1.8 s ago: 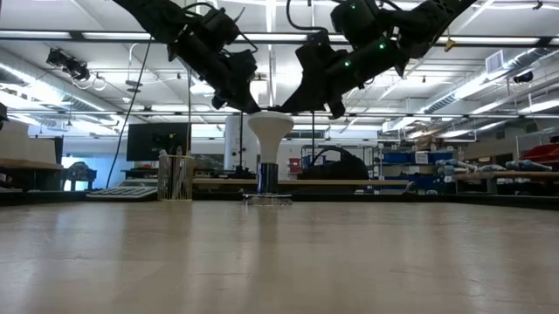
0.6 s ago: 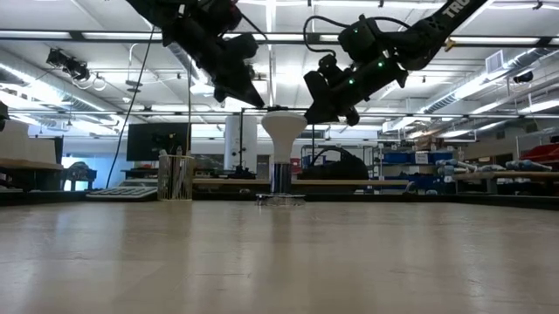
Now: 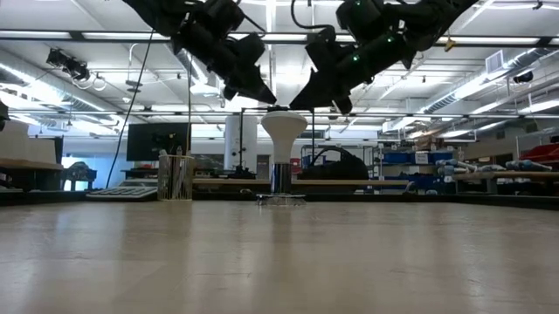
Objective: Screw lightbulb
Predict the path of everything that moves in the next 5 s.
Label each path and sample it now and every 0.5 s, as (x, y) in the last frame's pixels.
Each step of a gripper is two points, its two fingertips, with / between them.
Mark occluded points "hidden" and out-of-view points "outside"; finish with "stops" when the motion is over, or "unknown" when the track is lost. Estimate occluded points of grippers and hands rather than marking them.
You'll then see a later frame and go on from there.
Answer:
chrome lamp socket base: (281, 186) (281, 186) (283, 186) (279, 186) (279, 186) (281, 186) (284, 186) (287, 186) (290, 186) stops
robot's left gripper: (275, 99)/(275, 99) (273, 110)/(273, 110) (273, 111)/(273, 111) (282, 99)/(282, 99) (279, 108)/(279, 108) (281, 115)/(281, 115) (279, 118)/(279, 118) (282, 114)/(282, 114) (280, 115)/(280, 115) (282, 113)/(282, 113) (290, 99)/(290, 99)
robot's right gripper: (291, 108)/(292, 108) (296, 113)/(297, 114) (306, 119)/(307, 120) (303, 119)/(304, 119) (292, 106)/(293, 107) (301, 118)/(302, 119) (311, 119)/(312, 119) (294, 122)/(294, 122) (302, 127)/(302, 128) (311, 116)/(311, 116) (305, 114)/(306, 114)

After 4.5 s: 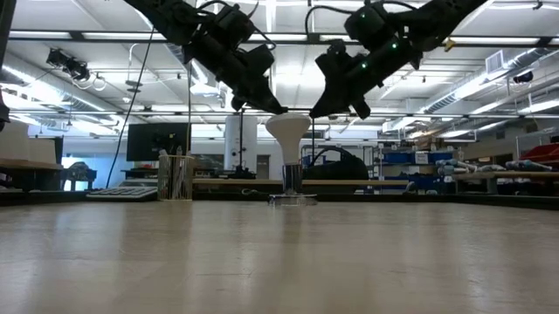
white lightbulb: (289, 135) (291, 136) (290, 136) (291, 137) (293, 137) (293, 137) (291, 136) (285, 133) (279, 129) (275, 128) (272, 129)
chrome lamp socket base: (293, 187) (291, 187) (293, 187) (297, 186) (299, 186) (291, 186) (290, 186) (284, 186) (278, 187) (273, 187) (271, 187)
robot's left gripper: (282, 113)/(282, 113) (290, 99)/(290, 99) (287, 116)/(287, 116) (288, 118)/(288, 118) (285, 107)/(285, 107) (281, 89)/(281, 89) (281, 84)/(281, 84) (275, 79)/(275, 79) (268, 72)/(268, 72) (273, 75)/(273, 75) (269, 102)/(269, 102)
robot's right gripper: (311, 116)/(311, 116) (305, 114)/(306, 114) (302, 120)/(302, 121) (317, 127)/(318, 127) (315, 123)/(315, 124) (326, 146)/(326, 146) (304, 171)/(305, 171) (294, 195)/(294, 195) (282, 195)/(282, 195) (279, 112)/(279, 112) (283, 114)/(283, 114)

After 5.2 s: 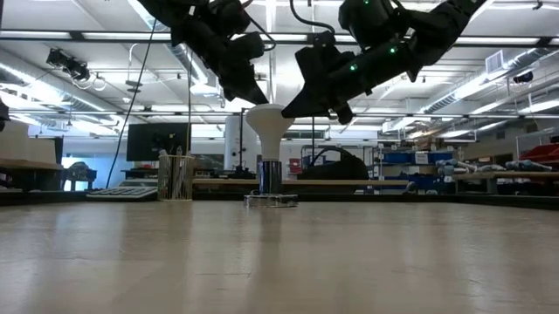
white lightbulb: (270, 129) (273, 129) (275, 130) (276, 130) (274, 130) (275, 130) (273, 129) (272, 125) (270, 115) (272, 111) (268, 109)
chrome lamp socket base: (271, 187) (271, 187) (279, 187) (279, 187) (279, 187) (278, 187) (273, 187) (268, 182) (262, 171) (265, 167) (260, 169)
robot's left gripper: (267, 104)/(267, 104) (271, 110)/(271, 110) (269, 112)/(269, 112) (270, 112)/(270, 112) (270, 112)/(270, 112) (270, 112)/(270, 112) (272, 110)/(272, 110) (274, 91)/(274, 91) (269, 64)/(269, 64) (248, 58)/(248, 58) (226, 144)/(226, 144)
robot's right gripper: (284, 115)/(284, 115) (285, 116)/(286, 117) (302, 109)/(303, 109) (289, 110)/(289, 111) (301, 121)/(301, 121) (289, 138)/(297, 143) (265, 133)/(279, 142) (262, 129)/(272, 135) (263, 125)/(272, 132) (266, 120)/(275, 128) (261, 116)/(271, 125)

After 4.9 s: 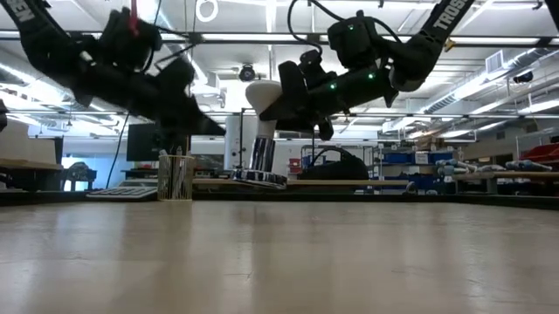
white lightbulb: (269, 106) (264, 120) (261, 122) (258, 122) (256, 122) (255, 119) (258, 121) stops
chrome lamp socket base: (261, 165) (253, 183) (257, 185) stops
robot's left gripper: (226, 131)/(226, 131) (236, 178)/(236, 178) (237, 198)/(237, 198) (236, 200)/(236, 200) (238, 198)/(238, 198) (237, 199)/(237, 199) (236, 200)/(236, 200) (236, 200)/(236, 200) (237, 198)/(237, 198) (242, 192)/(242, 192) (242, 191)/(242, 191)
robot's right gripper: (261, 117)/(271, 126) (256, 131)/(267, 139) (251, 139)/(259, 144) (254, 136)/(261, 143) (248, 127)/(262, 137) (250, 127)/(259, 133) (252, 135)/(260, 139) (265, 133)/(276, 140) (293, 85)/(302, 93) (300, 78)/(301, 79) (300, 77)/(300, 78)

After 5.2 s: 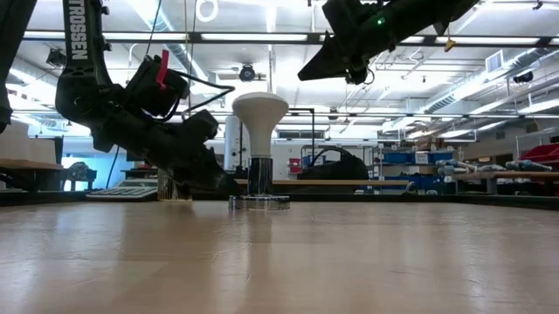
robot's left gripper: (243, 190)/(243, 190) (255, 174)/(255, 174) (242, 173)/(242, 173) (227, 94)/(227, 94) (240, 52)/(240, 52) (253, 93)/(253, 93) (250, 97)/(250, 97) (251, 99)/(251, 99) (258, 91)/(258, 91) (257, 102)/(257, 102) (257, 105)/(257, 105)
robot's right gripper: (300, 77)/(300, 78) (300, 79)/(301, 79) (303, 69)/(304, 70) (293, 44)/(294, 44) (270, 70)/(271, 70) (270, 92)/(270, 93) (273, 102)/(274, 102) (289, 110)/(290, 110) (277, 85)/(278, 86) (276, 86)/(277, 86) (280, 95)/(281, 96)

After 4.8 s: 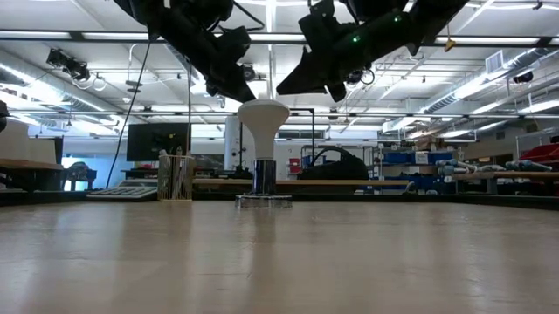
white lightbulb: (264, 126) (264, 126) (266, 127) (269, 127) (270, 128) (267, 128) (273, 129) (279, 130) (280, 130) (277, 132) (284, 131)
chrome lamp socket base: (264, 187) (265, 187) (267, 187) (269, 187) (271, 187) (271, 187) (275, 186) (280, 187) (280, 187) (282, 187) (289, 186)
robot's left gripper: (257, 105)/(257, 105) (257, 105)/(257, 105) (256, 107)/(256, 107) (258, 104)/(258, 104) (264, 90)/(264, 90) (262, 106)/(262, 106) (266, 102)/(266, 102) (269, 90)/(269, 90) (266, 105)/(266, 105) (261, 111)/(261, 111) (265, 107)/(265, 107)
robot's right gripper: (279, 91)/(279, 92) (284, 103)/(285, 104) (292, 111)/(292, 112) (298, 96)/(298, 96) (281, 107)/(281, 108) (283, 109)/(284, 110) (297, 119)/(298, 119) (302, 101)/(303, 101) (290, 108)/(290, 108) (295, 112)/(296, 112) (308, 119)/(309, 120)

